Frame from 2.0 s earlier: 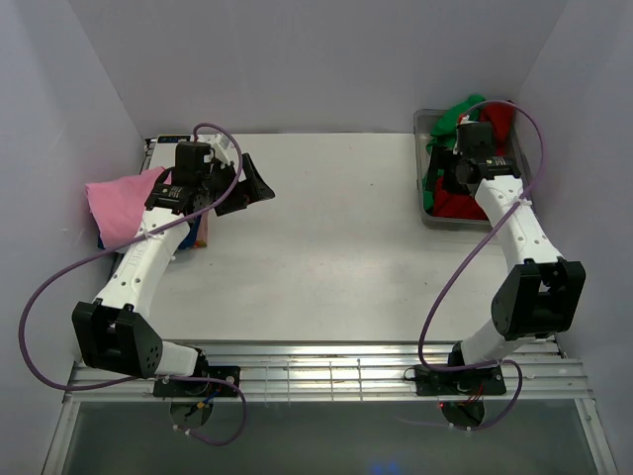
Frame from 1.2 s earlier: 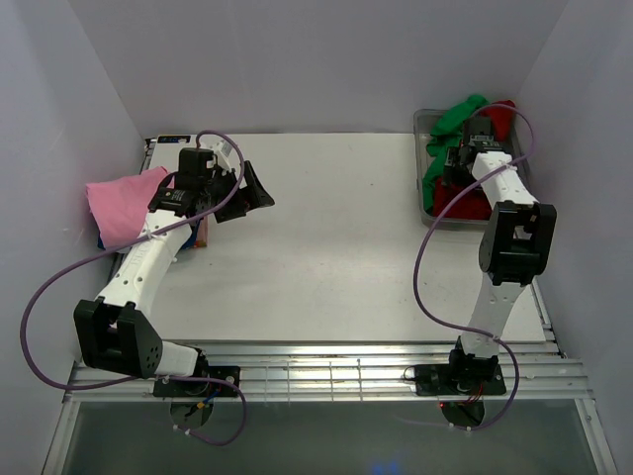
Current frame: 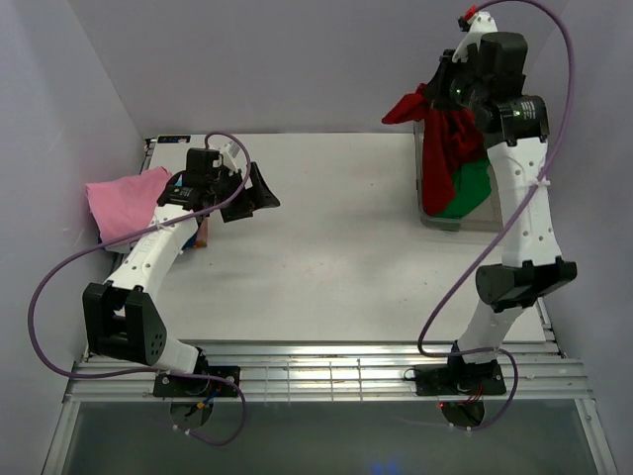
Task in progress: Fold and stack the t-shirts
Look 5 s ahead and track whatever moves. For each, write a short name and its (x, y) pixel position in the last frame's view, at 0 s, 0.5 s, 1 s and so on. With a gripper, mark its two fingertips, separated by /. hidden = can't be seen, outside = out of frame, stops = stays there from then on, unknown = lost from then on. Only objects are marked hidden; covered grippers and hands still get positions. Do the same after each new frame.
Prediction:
red t-shirt: (443, 144) (389, 186) (349, 170) (282, 236) (374, 237) (374, 250) (377, 248) (381, 246) (385, 244) (358, 239) (322, 244)
robot's left gripper: (254, 212)/(279, 202) (256, 219)/(280, 208) (254, 218)/(277, 206) (249, 218)/(272, 206) (248, 222)/(272, 210) (249, 238)/(273, 226) (249, 238)/(273, 226) (249, 238)/(273, 226) (247, 243)/(271, 231) (243, 244)/(268, 231) (241, 242)/(266, 229)
robot's right gripper: (428, 90)/(428, 90) (381, 101)/(381, 101) (298, 91)/(298, 91) (323, 127)/(323, 127) (426, 151)/(443, 159) (346, 229)/(362, 226) (305, 247)/(319, 241) (309, 269)/(321, 263) (301, 265)/(315, 259) (309, 253)/(309, 253) (273, 147)/(273, 147)

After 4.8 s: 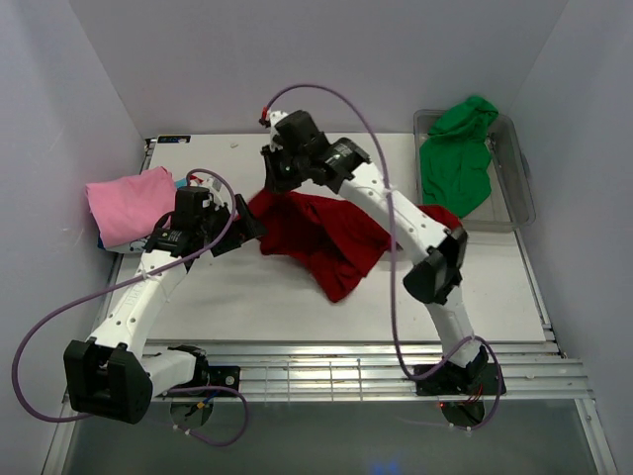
red t-shirt: (341, 236) (300, 254) (296, 256) (318, 266) (327, 269) (328, 268) (328, 267) (320, 266) (311, 267) (314, 272) (313, 272)
robot's left gripper: (241, 243)/(266, 230) (241, 241)/(266, 227) (237, 241)/(262, 226) (222, 243)/(249, 226) (215, 253)/(242, 235) (214, 255)/(242, 237) (212, 255)/(239, 237) (207, 254)/(234, 234) (212, 249)/(239, 230) (231, 253)/(257, 239) (262, 234)/(287, 224)
robot's right gripper: (267, 188)/(267, 188) (301, 158)/(301, 158) (389, 182)/(389, 182) (327, 245)/(351, 239) (268, 283)/(286, 275) (265, 305)/(282, 296) (273, 297)/(274, 297) (273, 210)/(273, 210) (391, 214)/(391, 214) (410, 225)/(410, 225) (402, 230)/(402, 230)

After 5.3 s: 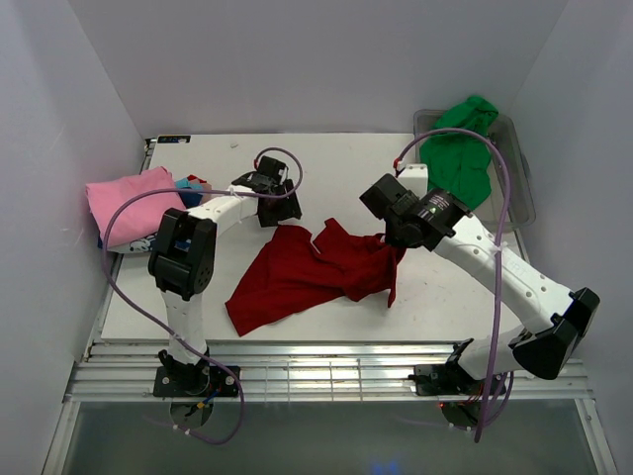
red t-shirt: (312, 272) (312, 272) (312, 271) (319, 244) (328, 216) (330, 211) (328, 231) (325, 165) (341, 142) (333, 183) (325, 224)
robot's left gripper: (278, 223)/(299, 217) (280, 229)/(288, 226) (280, 219)/(280, 219) (237, 79)/(237, 79) (245, 142)/(245, 142) (223, 149)/(223, 149) (254, 137)/(254, 137) (227, 64)/(227, 64) (243, 136)/(243, 136) (242, 243)/(242, 243) (221, 273)/(247, 260)
robot's right gripper: (403, 235)/(403, 235) (406, 237)/(406, 237) (408, 232)/(408, 232) (430, 109)/(430, 109) (430, 140)/(430, 140) (423, 130)/(423, 130) (394, 130)/(394, 130) (420, 65)/(420, 65) (406, 139)/(406, 139) (406, 226)/(406, 226) (410, 249)/(430, 254)

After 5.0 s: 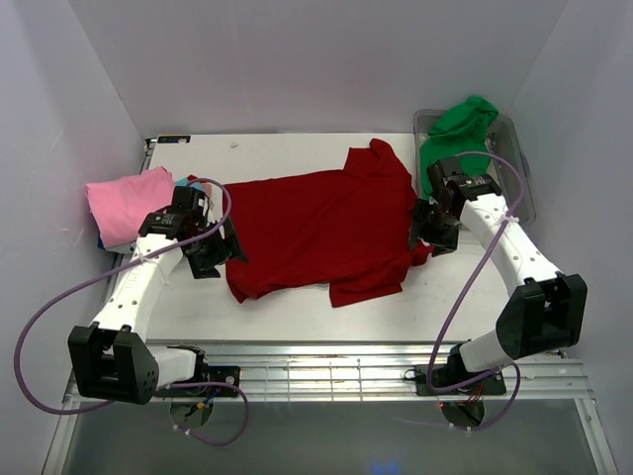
red t-shirt: (324, 228) (324, 228) (324, 228) (324, 228) (325, 228) (326, 234) (327, 239) (327, 239) (327, 240) (324, 241) (322, 241)
robot's left gripper: (221, 273)/(248, 260) (244, 248)/(244, 248) (253, 237)/(253, 237) (259, 244)/(259, 244) (262, 238)/(262, 238) (263, 229)/(263, 229) (258, 228)/(258, 228) (251, 234)/(251, 234) (253, 243)/(253, 243) (246, 241)/(246, 241) (233, 237)/(233, 237)
robot's right gripper: (410, 249)/(431, 254) (380, 270)/(380, 270) (349, 299)/(349, 299) (347, 299)/(347, 299) (347, 297)/(347, 297) (338, 336)/(338, 336) (352, 352)/(352, 352) (350, 308)/(350, 308) (365, 253)/(365, 253) (370, 236)/(370, 236) (365, 238)/(365, 238)

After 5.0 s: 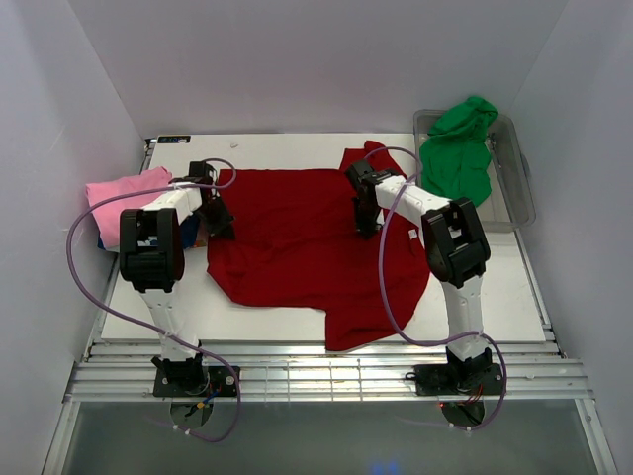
robot's left gripper: (234, 237)/(234, 237) (235, 229)/(235, 229) (229, 262)/(229, 262) (214, 268)/(214, 268) (216, 268)/(216, 268) (214, 267)/(214, 267) (202, 279)/(202, 279) (207, 253)/(207, 253) (219, 200)/(238, 188) (224, 169)/(244, 155) (253, 202)/(253, 202)
robot's right gripper: (365, 238)/(365, 238) (358, 235)/(358, 235) (361, 216)/(361, 216) (364, 220)/(364, 220) (366, 233)/(366, 233) (366, 230)/(366, 230) (364, 231)/(364, 231) (367, 228)/(367, 228) (373, 169)/(393, 172) (376, 175)/(395, 178) (392, 219)/(392, 219)

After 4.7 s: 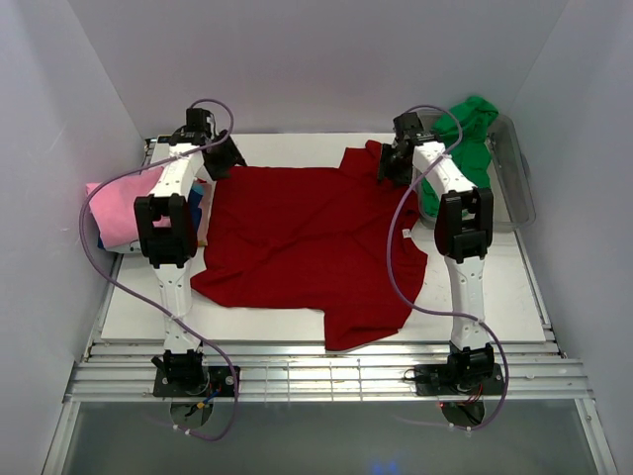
red t-shirt: (318, 241) (318, 241) (318, 240) (319, 230) stops
robot's left gripper: (232, 175)/(247, 165) (264, 209)/(264, 209) (262, 202)/(262, 202) (257, 190)/(257, 190) (248, 190)/(263, 180) (216, 227)/(237, 219) (190, 268)/(217, 259) (190, 283)/(217, 274) (195, 287)/(213, 281) stops
robot's right gripper: (379, 185)/(392, 187) (391, 211)/(391, 211) (389, 205)/(389, 205) (389, 193)/(389, 193) (388, 178)/(399, 179) (364, 240)/(377, 238) (386, 291)/(398, 291) (392, 308)/(405, 309) (396, 316)/(408, 318) (392, 323)/(405, 325) (392, 322)/(392, 322)

